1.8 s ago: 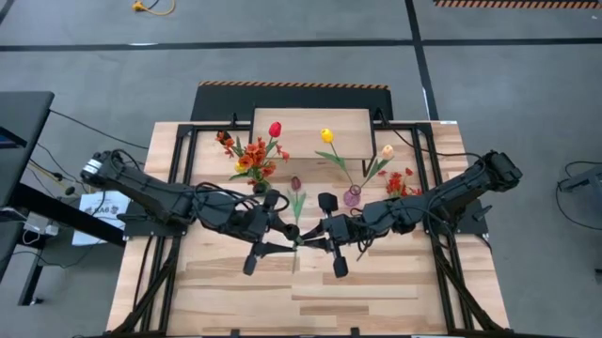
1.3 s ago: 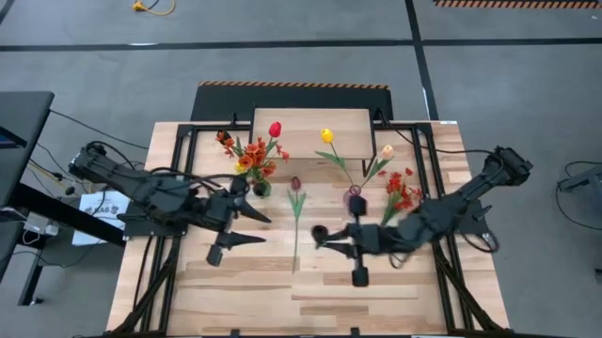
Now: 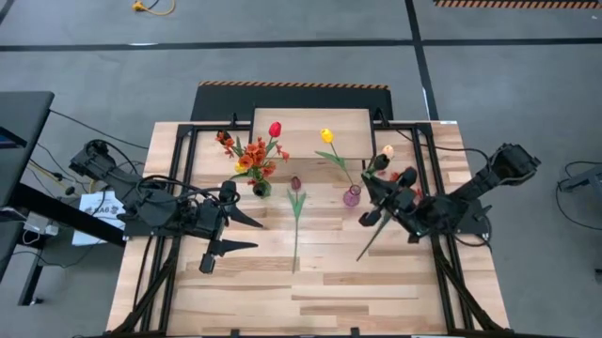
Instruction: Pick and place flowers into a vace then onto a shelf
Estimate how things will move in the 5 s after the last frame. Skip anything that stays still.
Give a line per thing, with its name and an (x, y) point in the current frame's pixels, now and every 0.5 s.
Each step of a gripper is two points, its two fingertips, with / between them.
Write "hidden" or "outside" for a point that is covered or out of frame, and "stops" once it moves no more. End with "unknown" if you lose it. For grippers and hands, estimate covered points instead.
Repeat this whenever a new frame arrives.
black tulip: (373, 169) (372, 164) (369, 166) (369, 171) (372, 193) (372, 195) stops
robot's left gripper: (262, 227)/(258, 244) (262, 228)/(258, 245) (262, 228)/(258, 245) (262, 228)/(258, 245) (262, 228)/(258, 245) (262, 228)/(258, 245) (262, 228)/(258, 245) (255, 221)/(252, 238) (245, 222)/(241, 238) (240, 230)/(235, 245) (239, 232)/(234, 247)
robot's right gripper: (363, 174)/(363, 174) (362, 167)/(362, 167) (359, 169)/(360, 169) (358, 171)/(361, 169) (361, 187)/(372, 178) (363, 198)/(373, 187) (365, 212)/(377, 199) (358, 228)/(367, 213) (342, 244)/(348, 229) (321, 245)/(329, 231) (301, 243)/(308, 233)

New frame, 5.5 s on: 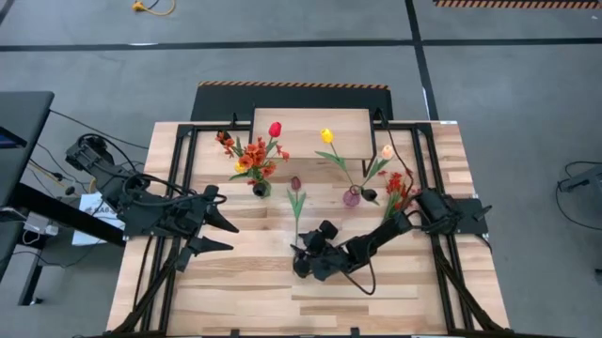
purple tulip: (296, 212) (296, 212) (295, 210) (289, 213) (291, 224) (295, 236) (295, 236) (293, 238) (292, 245) (291, 252) (285, 275)
robot's right gripper: (292, 243)/(299, 234) (296, 241)/(302, 235) (299, 239)/(302, 237) (301, 240)/(302, 240) (306, 253)/(306, 253) (321, 266)/(321, 266) (311, 265)/(314, 259) (308, 263)/(312, 257) (313, 260)/(313, 260) (317, 260)/(317, 260) (317, 268)/(317, 268)

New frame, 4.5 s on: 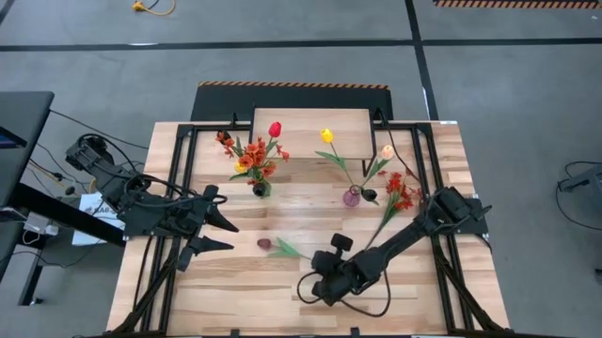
purple tulip: (291, 252) (285, 275) (279, 296) (269, 285) (258, 237) (254, 219) (252, 218) (251, 220) (255, 225) (260, 230) (263, 235)
robot's left gripper: (238, 232)/(234, 246) (238, 232)/(234, 246) (239, 230)/(235, 245) (241, 227)/(236, 243) (258, 205)/(256, 223) (277, 212)/(276, 231) (274, 208)/(273, 228) (273, 203)/(272, 224) (276, 218)/(276, 219) (276, 225)/(276, 225) (277, 237)/(276, 237)
robot's right gripper: (317, 260)/(317, 260) (317, 268)/(317, 268) (319, 289)/(319, 289) (317, 275)/(317, 275) (307, 230)/(307, 230) (303, 214)/(303, 214) (303, 215)/(303, 215) (301, 216)/(301, 216) (301, 219)/(301, 219) (300, 226)/(299, 218) (297, 239)/(295, 227)

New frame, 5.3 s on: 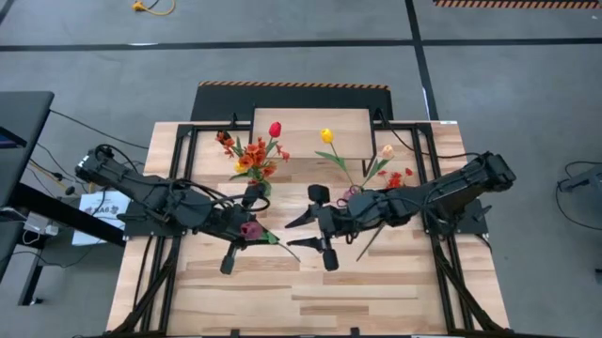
purple tulip: (263, 238) (270, 241) (277, 245) (279, 247) (278, 242) (293, 234) (322, 231) (370, 238) (395, 208) (391, 178) (396, 177)
robot's left gripper: (278, 240)/(278, 241) (287, 251)/(286, 252) (291, 250)/(290, 251) (290, 250)/(290, 250) (292, 237)/(291, 244) (281, 231)/(278, 251) (257, 208)/(258, 228) (235, 208)/(232, 227) stops
robot's right gripper: (288, 242)/(286, 228) (286, 255)/(282, 241) (284, 259)/(280, 245) (282, 257)/(279, 246) (280, 249)/(280, 248) (280, 241)/(280, 241) (316, 233)/(316, 233) (352, 241)/(352, 241) (384, 216)/(384, 216) (383, 183)/(383, 183) (389, 182)/(389, 182)

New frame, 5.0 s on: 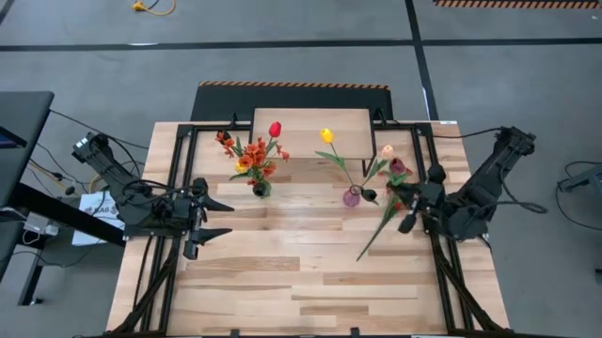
purple tulip: (396, 177) (402, 236) (391, 250) (401, 230) (412, 199) (410, 182) (407, 176) (403, 172) (399, 173) stops
robot's right gripper: (389, 182)/(389, 182) (394, 240)/(394, 240) (380, 273)/(380, 273) (390, 241)/(390, 241) (392, 192)/(392, 192) (391, 182)/(391, 182) (389, 174)/(389, 174) (385, 173)/(385, 173) stops

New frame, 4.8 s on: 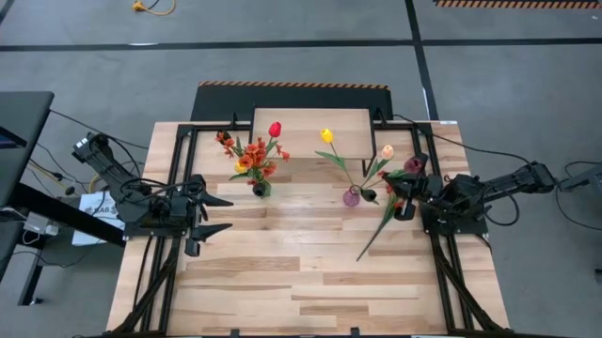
purple tulip: (397, 173) (396, 179) (396, 185) (395, 191) (384, 185) (377, 179) (374, 177) (373, 177) (375, 177) (377, 177) (379, 178)
robot's right gripper: (382, 175)/(383, 174) (381, 177)/(382, 175) (377, 183)/(379, 175) (374, 186)/(377, 172) (364, 180)/(367, 167) (353, 179)/(356, 165) (361, 176)/(365, 160) (360, 178)/(363, 161) (363, 173)/(366, 155) (365, 178)/(368, 160) (369, 185)/(368, 167)

